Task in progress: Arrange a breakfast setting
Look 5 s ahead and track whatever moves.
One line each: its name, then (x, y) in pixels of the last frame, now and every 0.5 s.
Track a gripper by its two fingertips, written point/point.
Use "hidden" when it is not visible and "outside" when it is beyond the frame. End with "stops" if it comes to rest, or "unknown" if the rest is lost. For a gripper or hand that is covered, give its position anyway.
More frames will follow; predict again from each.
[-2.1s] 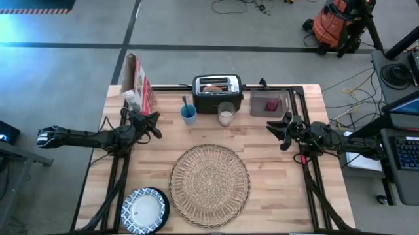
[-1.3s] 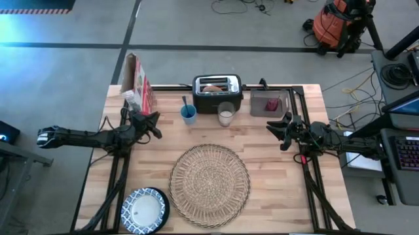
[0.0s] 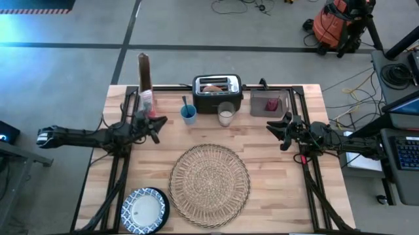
red cereal box: (146, 88) (142, 89) (138, 89) stops
round wicker tray: (209, 185) (209, 185) (209, 185) (209, 185) (209, 185) (209, 185) (209, 185) (209, 185) (209, 185) (212, 182) (217, 173)
robot's left gripper: (167, 117)/(167, 118) (159, 114)/(160, 115) (163, 125)/(164, 126) (169, 140)/(170, 141) (179, 151)/(180, 152) (189, 167)/(191, 170) (203, 182)/(204, 185) (206, 187)/(207, 190) (205, 187)/(206, 190) (207, 183)/(208, 186) (214, 171)/(215, 174)

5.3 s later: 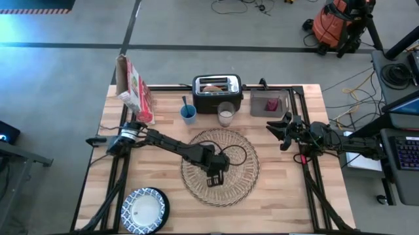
blue and white patterned bowl: (143, 211) (143, 211) (143, 211) (143, 211) (143, 211) (143, 211) (149, 213) (147, 215) (160, 207) (182, 191) (198, 176)
robot's left gripper: (216, 167)/(216, 170) (216, 174)/(217, 178) (176, 189)/(177, 193) (152, 190)/(156, 198) (150, 192)/(151, 201) (153, 188)/(154, 197) (154, 192)/(154, 194) (153, 196)/(153, 197) (161, 191)/(161, 191) (188, 169)/(188, 169) (199, 156)/(199, 156)

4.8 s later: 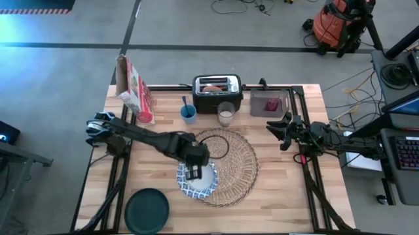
blue and white patterned bowl: (197, 178) (199, 172) (201, 166) stops
dark green plate: (147, 211) (147, 211) (147, 211) (147, 211) (147, 211) (147, 211) (147, 211) (149, 202) (153, 198) (158, 194) (166, 189)
robot's left gripper: (198, 159)/(198, 159) (200, 153)/(200, 153) (201, 147)/(202, 149) (196, 150)/(197, 156) (165, 182)/(167, 188) (160, 202)/(165, 206) (166, 209)/(172, 215) (167, 209)/(172, 214) (168, 211)/(168, 212) (167, 214)/(167, 214) (174, 210)/(174, 210)

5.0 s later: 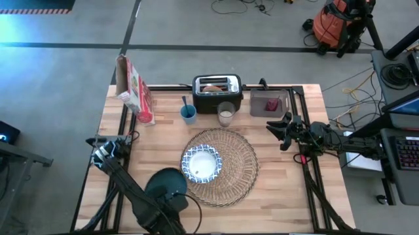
dark green plate: (166, 189) (204, 173) (229, 166) (239, 163) (245, 158) (247, 158) (246, 160) (243, 161) stops
robot's left gripper: (174, 210)/(174, 210) (199, 194)/(199, 194) (220, 187)/(220, 187) (227, 180)/(227, 180) (237, 176)/(237, 176) (240, 175)/(240, 175) (242, 178)/(242, 178) (239, 179)/(239, 179) (239, 180)/(239, 182) (242, 182)/(242, 184) (226, 172)/(226, 175)

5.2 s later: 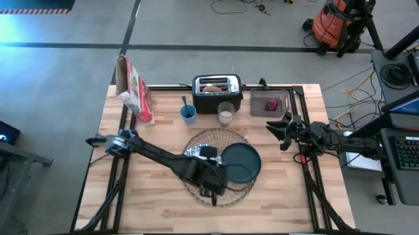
glass of milk: (226, 114) (226, 114) (226, 114) (226, 114) (226, 114) (225, 114) (223, 114) (221, 118) (219, 125) (216, 132) (212, 133)
robot's left gripper: (216, 167)/(216, 171) (208, 155)/(208, 159) (206, 136)/(207, 141) (221, 121)/(221, 128) (226, 115)/(225, 122) (225, 113)/(224, 119) (224, 119)/(224, 119) (216, 130)/(216, 130) (213, 137)/(213, 137) (214, 138)/(214, 138) (209, 139)/(209, 139)

